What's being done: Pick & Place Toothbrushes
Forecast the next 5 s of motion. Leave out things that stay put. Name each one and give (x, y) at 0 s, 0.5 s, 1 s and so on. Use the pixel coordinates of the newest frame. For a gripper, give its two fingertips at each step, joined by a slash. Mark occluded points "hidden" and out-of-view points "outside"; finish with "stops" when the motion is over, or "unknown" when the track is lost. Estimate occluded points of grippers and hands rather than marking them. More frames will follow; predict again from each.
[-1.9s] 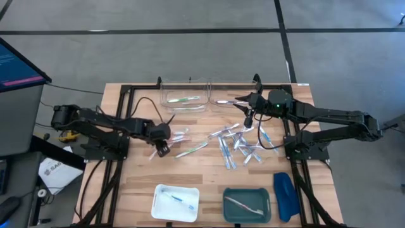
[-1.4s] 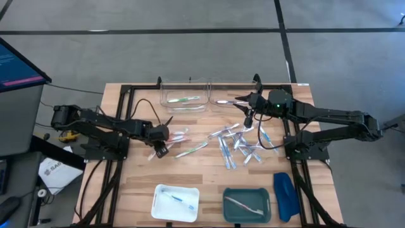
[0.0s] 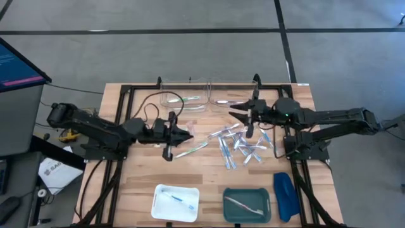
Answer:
pink toothbrush: (190, 134) (193, 132) (195, 131) (198, 130) (199, 129) (199, 128) (199, 128) (200, 128) (212, 143) (224, 158) (237, 174)
robot's left gripper: (194, 134)/(194, 135) (195, 137)/(195, 137) (198, 134)/(198, 135) (200, 132)/(200, 133) (200, 130)/(200, 131) (200, 128)/(200, 128) (200, 129)/(200, 129) (201, 126)/(201, 129) (198, 122)/(198, 131) (186, 117)/(187, 126) (184, 116)/(184, 124)
robot's right gripper: (229, 112)/(230, 107) (218, 136)/(218, 129) (201, 141)/(200, 130) (197, 137)/(197, 126) (198, 133)/(198, 127) (198, 133)/(198, 127) (197, 133)/(197, 129) (197, 129)/(197, 128) (202, 130)/(202, 129) (215, 139)/(215, 139) (234, 177)/(235, 176)

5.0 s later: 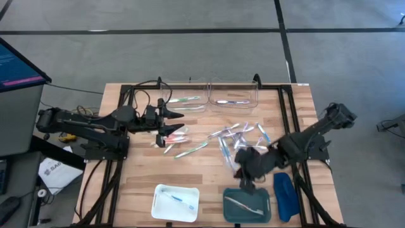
pink toothbrush: (237, 174) hidden hidden hidden hidden (246, 205) (246, 205) (247, 205) (247, 205) hidden hidden
robot's left gripper: (184, 116)/(184, 124) (182, 119)/(181, 128) (178, 134)/(175, 143) (171, 147)/(167, 157) stops
robot's right gripper: (234, 177)/(235, 176) (247, 204)/(247, 203) (249, 212)/(249, 211) (250, 208)/(251, 208) (251, 206)/(251, 205) (249, 202)/(249, 201) (252, 202)/(252, 201) (253, 201)/(252, 200) (253, 202)/(252, 199) (247, 205)/(246, 200) (226, 211)/(223, 206)

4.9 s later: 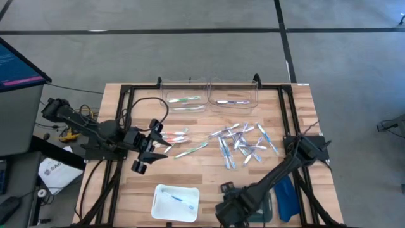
dark green tray: (248, 205) (232, 203) (223, 199) stops
robot's right gripper: (229, 211)/(227, 205) (214, 201)/(210, 197) (212, 204)/(208, 200) (223, 213)/(219, 209) (219, 204)/(215, 200) (221, 194)/(220, 188) (221, 188)/(220, 181) (233, 170)/(233, 164) (234, 158)/(235, 154) (227, 141)/(229, 137) (243, 131)/(247, 128)

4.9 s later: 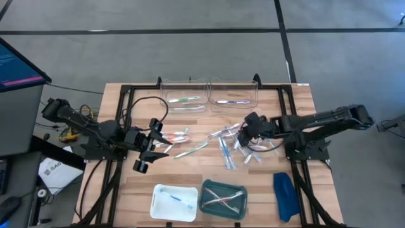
blue toothbrush: (267, 138) (267, 138) (267, 138) (267, 138) (267, 139) (268, 140) (262, 134) (240, 126) (222, 134) (208, 147) (194, 166)
robot's left gripper: (172, 145)/(169, 155) (172, 145)/(169, 155) (172, 145)/(169, 155) (172, 146)/(169, 155) (173, 146)/(169, 156) (173, 146)/(170, 156) (173, 146)/(170, 156) (175, 145)/(172, 155) (182, 122)/(182, 131) (183, 113)/(184, 121) (179, 113)/(181, 121)
robot's right gripper: (239, 131)/(242, 128) (259, 129)/(263, 127) (262, 131)/(267, 129) (259, 132)/(265, 129) (261, 135)/(267, 133) (263, 134)/(264, 134) (259, 126)/(259, 126) (238, 119)/(238, 119) (221, 127)/(221, 127) (205, 147)/(205, 147) (191, 164)/(191, 164)

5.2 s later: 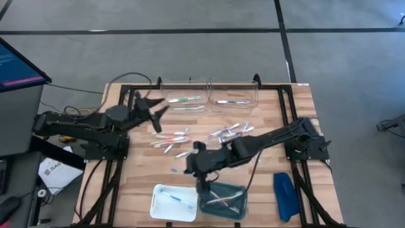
blue toothbrush: (188, 174) (176, 183) (173, 189) (174, 194) (176, 196) stops
robot's left gripper: (165, 100)/(169, 106) (157, 102)/(161, 108) (162, 109)/(165, 115) (166, 125)/(166, 131) stops
robot's right gripper: (184, 172)/(184, 172) (171, 180)/(171, 180) (167, 189)/(167, 189) (170, 190)/(170, 190) (172, 199)/(172, 199) (174, 196)/(174, 196) (173, 199)/(174, 194) (170, 199)/(170, 193) (187, 179)/(187, 179) (202, 161)/(202, 161) (209, 161)/(209, 161)

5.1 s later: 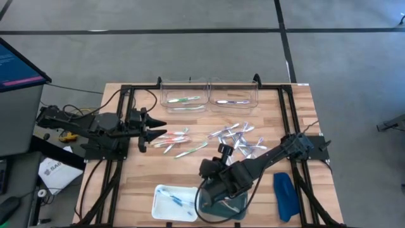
robot's right gripper: (208, 160)/(208, 160) (219, 156)/(219, 156) (227, 149)/(227, 149) (218, 143)/(218, 143) (221, 107)/(221, 107) (225, 124)/(225, 123) (228, 138)/(229, 136) (232, 137)/(232, 134) (232, 140)/(232, 134) (234, 138)/(234, 132) (235, 135)/(235, 131)

